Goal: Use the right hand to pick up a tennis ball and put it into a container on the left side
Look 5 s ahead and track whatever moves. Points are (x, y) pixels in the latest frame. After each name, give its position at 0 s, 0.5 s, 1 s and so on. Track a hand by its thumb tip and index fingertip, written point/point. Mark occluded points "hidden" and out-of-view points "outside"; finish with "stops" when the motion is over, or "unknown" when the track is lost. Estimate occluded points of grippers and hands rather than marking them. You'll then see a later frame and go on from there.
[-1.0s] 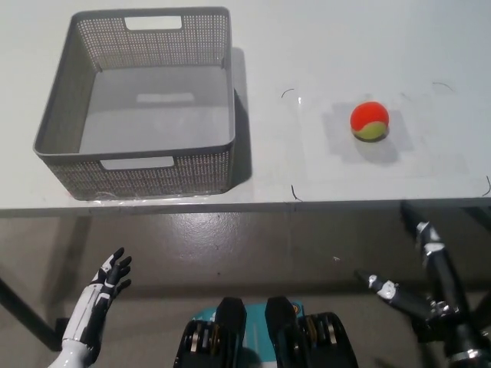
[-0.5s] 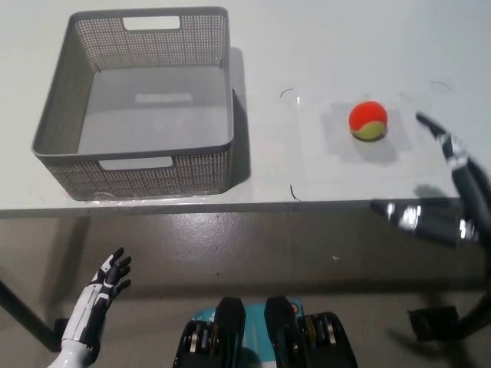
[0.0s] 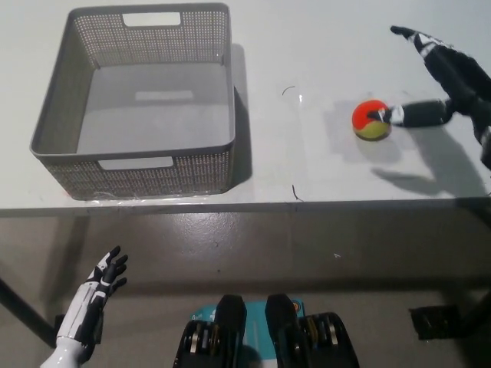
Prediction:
orange and yellow tennis ball: (371, 120) (371, 120) (371, 120) (371, 120) (371, 120) (371, 120) (368, 118) (362, 98) (344, 52) (288, 1) (205, 29)
left robot hand: (116, 263)/(119, 247) (116, 258)/(119, 241) (124, 259)/(119, 240) (124, 259)/(120, 240) (129, 259)/(122, 238) (133, 259)/(124, 237) (137, 261)/(126, 236) (140, 263)/(128, 233) (140, 265)/(129, 235) (140, 270)/(128, 240) (146, 286)/(136, 256)
right robot hand: (367, 114)/(391, 28) (357, 87)/(383, 25) (349, 102)/(375, 53) (351, 129)/(374, 87) (352, 139)/(372, 94) (354, 145)/(369, 100) (360, 138)/(361, 97) (347, 111)/(367, 66) (332, 61)/(350, 35) (275, 9)/(295, 0) (192, 43)/(207, 17)

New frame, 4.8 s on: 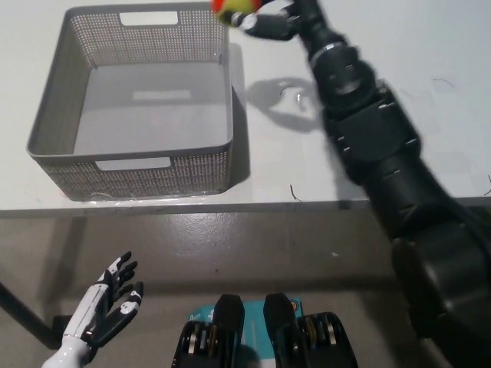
orange and yellow tennis ball: (235, 4) (160, 67) (150, 82) (155, 93) (159, 101) stops
left robot hand: (140, 282)/(130, 252) (155, 291)/(147, 261) (164, 287)/(156, 256) (166, 285)/(157, 256) (163, 283)/(158, 257) (145, 277)/(154, 266) (136, 280)/(146, 266) (134, 281)/(145, 266) (132, 284)/(144, 269) (131, 288)/(144, 272) (130, 288)/(143, 272)
right robot hand: (222, 15)/(239, 0) (147, 84)/(160, 44) (129, 88)/(150, 32) (152, 54)/(186, 14) (199, 46)/(244, 9) (328, 156)/(377, 78) (363, 271)/(410, 208) (353, 318)/(390, 263) (349, 323)/(384, 267) (348, 325)/(382, 269) (348, 325)/(381, 270)

